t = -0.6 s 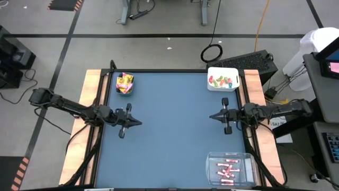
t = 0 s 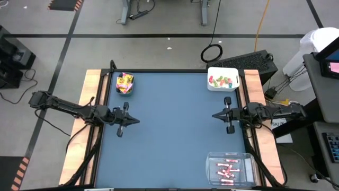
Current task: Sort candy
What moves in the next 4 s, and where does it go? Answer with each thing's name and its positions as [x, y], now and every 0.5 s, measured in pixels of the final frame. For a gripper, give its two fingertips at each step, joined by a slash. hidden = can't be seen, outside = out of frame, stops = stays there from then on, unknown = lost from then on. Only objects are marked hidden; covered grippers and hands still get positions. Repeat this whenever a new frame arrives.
robot's left gripper: [139, 122]/[139, 122] [137, 121]/[137, 121] [133, 120]/[133, 120] [132, 117]/[132, 117] stops

